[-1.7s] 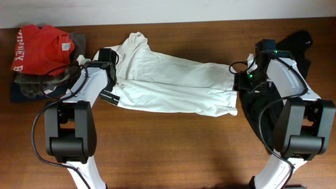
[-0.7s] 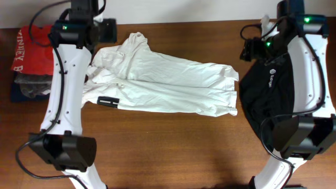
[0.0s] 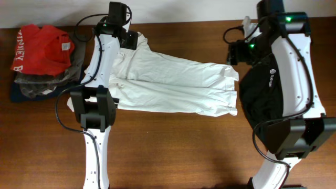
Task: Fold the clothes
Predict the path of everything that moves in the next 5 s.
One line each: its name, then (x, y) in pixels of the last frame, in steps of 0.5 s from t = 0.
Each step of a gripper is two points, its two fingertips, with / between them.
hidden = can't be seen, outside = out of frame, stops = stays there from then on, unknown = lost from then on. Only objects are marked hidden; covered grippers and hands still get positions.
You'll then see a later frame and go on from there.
robot's left gripper: (113, 38)/(132, 41) (112, 40)/(132, 43) (116, 44)/(133, 48) (120, 45)/(128, 47) (122, 39)/(122, 39) (117, 41)/(127, 44) (119, 47)/(128, 49) (116, 44)/(125, 46) (116, 40)/(123, 42) (115, 41)/(121, 42) (119, 45)/(119, 45)

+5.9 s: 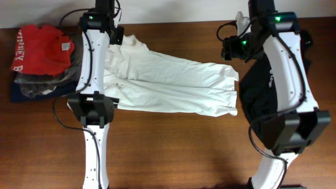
white t-shirt: (156, 82) (156, 82) (156, 82) (157, 82) (157, 82) (157, 81) (159, 82) (159, 84) (156, 90) stops
robot's left gripper: (112, 38)/(112, 38) (111, 40)/(111, 40) (111, 39)/(111, 39) (111, 39)/(111, 39) (111, 38)/(111, 38) (104, 33)/(104, 33) (94, 46)/(94, 46) (93, 47)/(93, 47) (90, 65)/(90, 65) (92, 77)/(92, 77) (82, 77)/(102, 78)
robot's right gripper: (221, 56)/(240, 55) (220, 66)/(236, 66) (222, 75)/(236, 75) (226, 74)/(232, 73) (230, 73)/(230, 73) (238, 60)/(238, 60) (246, 53)/(247, 53) (247, 77)/(247, 77) (251, 84)/(252, 84) (250, 88)/(250, 88) (241, 90)/(256, 94)

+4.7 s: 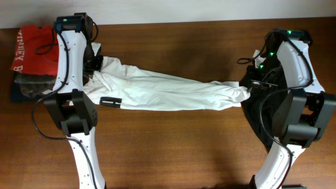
white t-shirt: (154, 90) (154, 90) (154, 90) (154, 90) (156, 91) (165, 89) (159, 89) (152, 88) (150, 88) stops
robot's left gripper: (91, 78)/(93, 78) (82, 75)/(102, 77) (76, 58)/(97, 59) (74, 54)/(96, 56) (73, 54)/(97, 54) (69, 49)/(94, 49) (67, 47)/(94, 48) (67, 46)/(94, 46) stops
robot's right gripper: (249, 91)/(249, 91) (239, 88)/(254, 92) (227, 94)/(238, 96) (225, 100)/(238, 103) (233, 100)/(234, 100) (250, 86)/(251, 86) (228, 79)/(228, 79) (188, 81)/(189, 80) (174, 83)/(174, 83) (154, 86)/(166, 82) (150, 81)/(165, 75)

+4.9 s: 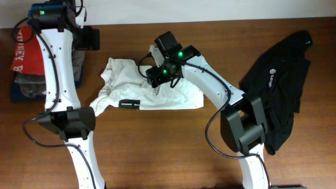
white t-shirt: (148, 88) (148, 88) (148, 88) (148, 88) (148, 88) (148, 88) (149, 88) (135, 83) (134, 80) (145, 83) (155, 85)
robot's left gripper: (69, 46)/(96, 46) (69, 46)/(96, 46) (74, 49)/(101, 48) (88, 67)/(111, 67) (103, 85)/(121, 85) (109, 87)/(121, 86) (122, 87)/(122, 87) (105, 71)/(106, 71) (111, 66)/(113, 66) (147, 67)/(148, 68) (160, 79)/(161, 79)
robot's right gripper: (148, 82)/(163, 76) (155, 74)/(159, 72) (150, 75)/(163, 71) (173, 53)/(194, 50) (186, 55)/(208, 53) (187, 55)/(208, 54) (187, 56)/(208, 55) (192, 57)/(213, 56) (193, 58)/(214, 57) (207, 52)/(226, 54) (235, 38)/(256, 43)

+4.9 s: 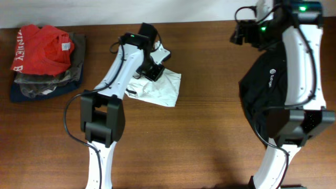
white t-shirt: (154, 85) (159, 84) (161, 84) (161, 83) (160, 83) (160, 83) (160, 83) (161, 82) (164, 80) stops
robot's left gripper: (157, 78)/(158, 78) (165, 77)/(182, 90) (170, 66)/(189, 79) (155, 43)/(178, 52) (83, 18)/(112, 14) (77, 21)/(105, 15) (76, 23)/(104, 18) (76, 24)/(105, 19) (75, 25)/(103, 19) (68, 22)/(98, 17) (42, 26)/(72, 18)
robot's right gripper: (231, 40)/(252, 44) (237, 38)/(258, 43) (243, 37)/(263, 43) (250, 39)/(269, 46) (192, 50)/(212, 42) (154, 66)/(170, 54) (153, 65)/(159, 61) (162, 59)/(162, 59) (196, 49)/(201, 48) (185, 63)/(201, 61) (155, 85)/(165, 84)

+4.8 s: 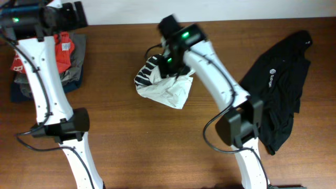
white t-shirt: (165, 81) (165, 81) (166, 82) (166, 83) (166, 83) (166, 83) (166, 83) (166, 83) (170, 84) (176, 84) (182, 85)
robot's left gripper: (51, 24)/(81, 17) (43, 28)/(73, 20) (43, 29)/(73, 21) (46, 32)/(75, 23) (48, 33)/(76, 25) stops
robot's right gripper: (161, 77)/(172, 75) (155, 87)/(164, 86) (177, 93)/(178, 93) (178, 89)/(191, 90) (166, 85)/(178, 84) (162, 89)/(171, 88) (163, 88)/(170, 87) (164, 87)/(174, 87) (168, 88)/(170, 88) (188, 87)/(188, 87) (197, 79)/(216, 81)

